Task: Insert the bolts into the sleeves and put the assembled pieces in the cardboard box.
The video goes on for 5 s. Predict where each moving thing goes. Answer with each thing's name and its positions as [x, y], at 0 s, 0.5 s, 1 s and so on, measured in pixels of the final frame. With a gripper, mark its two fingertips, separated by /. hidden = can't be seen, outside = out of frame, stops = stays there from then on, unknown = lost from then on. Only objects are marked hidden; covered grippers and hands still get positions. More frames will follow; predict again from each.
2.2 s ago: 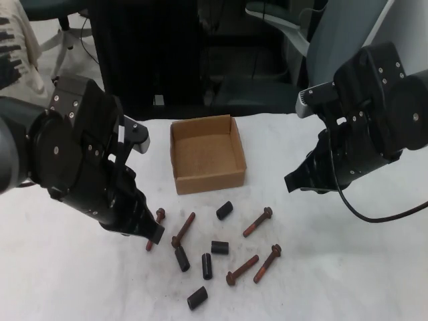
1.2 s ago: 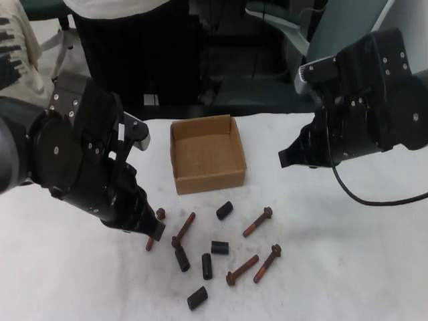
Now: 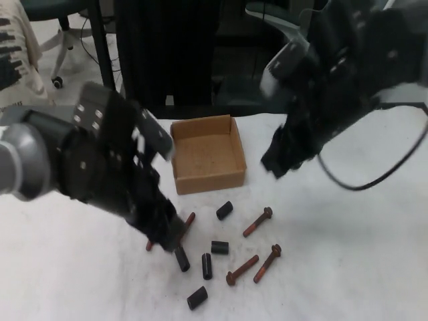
left gripper: [173, 249]/[182, 226] [174, 272]/[181, 246] [172, 272]/[178, 246] [174, 267]/[177, 242] [190, 257]/[190, 235] [244, 242]/[246, 221] [268, 234]/[267, 217] [263, 248]/[246, 233] [263, 240]/[247, 224] [263, 232]/[249, 214] [265, 235]/[247, 217]
right gripper: [277, 176]/[264, 162] [266, 243]/[255, 230] [273, 250]/[259, 232] [273, 239]/[260, 219] [276, 206]/[266, 188] [324, 112]/[316, 96] [335, 102]/[332, 90] [334, 102]/[331, 89] [332, 97]/[330, 84] [331, 93]/[329, 79] [334, 88]/[332, 73]

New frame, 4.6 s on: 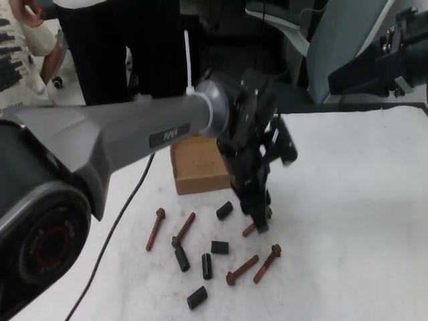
rusty bolt: [258, 222] [257, 222] [257, 222] [257, 222] [256, 222] [254, 217] [255, 184] [248, 130] [205, 89] [171, 96] [172, 113]
left gripper: [263, 230]/[249, 212] [265, 237]/[247, 219] [272, 233]/[251, 216] [278, 233]/[258, 215] [275, 234]/[254, 218] [272, 234]/[256, 220] [274, 195]/[261, 184] [266, 133]/[254, 126] [216, 88]/[207, 79] [176, 94]/[172, 82] [177, 112]/[173, 100]
right gripper: [331, 92]/[329, 78] [334, 87]/[332, 72] [336, 85]/[334, 70] [336, 85]/[334, 70] [336, 85]/[334, 70] [336, 85]/[334, 70] [347, 51]/[345, 36] [357, 25]/[356, 12] [310, 107]/[307, 95] [251, 195]/[245, 186] [253, 206]/[244, 194]

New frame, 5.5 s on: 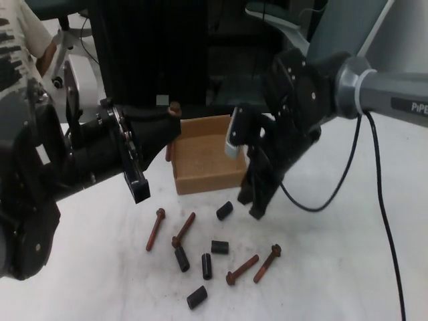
right gripper: [255, 217]/[243, 202] [251, 221]/[238, 212] [239, 225]/[223, 219] [238, 231]/[222, 227] [243, 246]/[229, 240] [241, 258]/[229, 250] [237, 261]/[225, 253] [235, 261]/[223, 253] [235, 265]/[224, 256] stops

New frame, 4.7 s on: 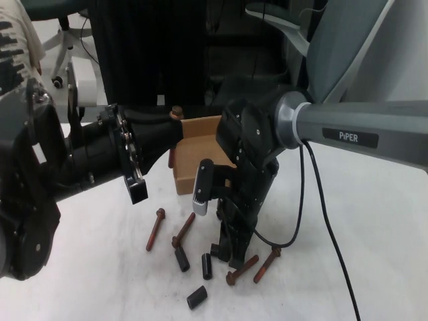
rusty bolt: [175, 136] [175, 136] [175, 135] [174, 128] [173, 115] [172, 103] [172, 91] [173, 84] [174, 66] [190, 56] [193, 60]
black cylindrical sleeve: [219, 251] [220, 244] [220, 206] [219, 142] [218, 87] [217, 52] [213, 98] [214, 103] [218, 128] [215, 130] [213, 122]
left gripper: [182, 134]/[177, 122] [182, 134]/[177, 122] [182, 132]/[176, 121] [180, 124]/[174, 113] [179, 111]/[173, 100] [177, 98]/[171, 87] [178, 86]/[172, 75] [179, 79]/[172, 68] [180, 59]/[172, 48] [195, 47]/[187, 37] [200, 51]/[191, 41]
right gripper: [235, 267]/[224, 257] [236, 262]/[225, 251] [234, 223]/[224, 211] [226, 156]/[220, 144] [222, 104]/[219, 90] [217, 71]/[216, 56] [213, 117]/[211, 102] [213, 124]/[215, 107] [216, 146]/[220, 131] [212, 148]/[218, 133] [210, 140]/[216, 126]

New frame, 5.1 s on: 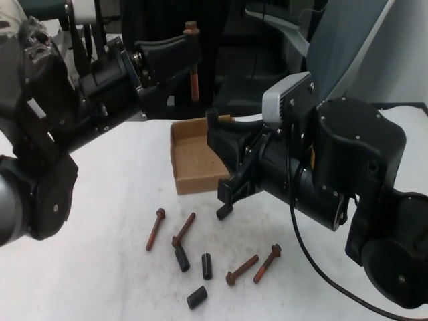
rusty bolt: [193, 61] [205, 65] [205, 68] [204, 80] [202, 58] [198, 44] [191, 47] [184, 50] [184, 50] [185, 48] [186, 47]
black cylindrical sleeve: [213, 121] [202, 126] [204, 125] [203, 128] [202, 130] [202, 129] [201, 122] [200, 116] [199, 112] [198, 109] [197, 106]
left gripper: [200, 51]/[191, 41] [211, 57]/[202, 46] [212, 60]/[203, 50] [211, 71]/[203, 60] [209, 50]/[200, 38] [206, 36]/[196, 25] [198, 39]/[189, 29] [191, 42]/[182, 32] [190, 42]/[182, 32] [192, 40]/[183, 30] [193, 39]/[184, 29]
right gripper: [210, 139]/[215, 124] [200, 144]/[205, 129] [201, 143]/[207, 128] [201, 143]/[207, 129] [202, 146]/[210, 131] [202, 146]/[211, 131] [201, 139]/[210, 126] [200, 132]/[208, 120] [199, 128]/[207, 117] [199, 125]/[206, 114] [198, 122]/[206, 112]

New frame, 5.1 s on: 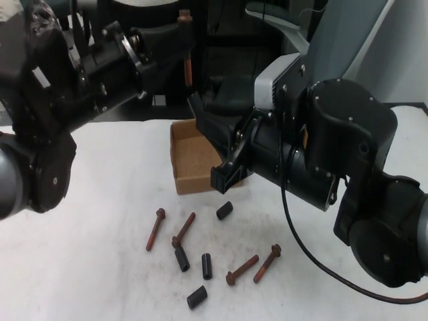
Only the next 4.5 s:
rusty bolt: [187, 47] [188, 46] [183, 47] [180, 36] [179, 29] [178, 25] [177, 23] [178, 24] [180, 27] [181, 28]
black cylindrical sleeve: [197, 106] [199, 101] [198, 96] [206, 83] [229, 63] [232, 85] [193, 114] [193, 104] [203, 88] [201, 89]
left gripper: [193, 39]/[185, 29] [194, 37]/[186, 27] [190, 38]/[181, 29] [186, 26]/[177, 17] [185, 18]/[176, 9] [184, 14]/[175, 5] [183, 13]/[174, 4] [184, 13]/[174, 5] [186, 16]/[177, 7] [187, 17]/[177, 8]
right gripper: [198, 121]/[205, 111] [200, 118]/[208, 107] [199, 113]/[206, 102] [205, 99]/[213, 89] [227, 80]/[236, 69] [231, 102]/[241, 90] [192, 129]/[203, 116] [191, 119]/[203, 106] [201, 103]/[213, 91] [199, 105]/[211, 92]

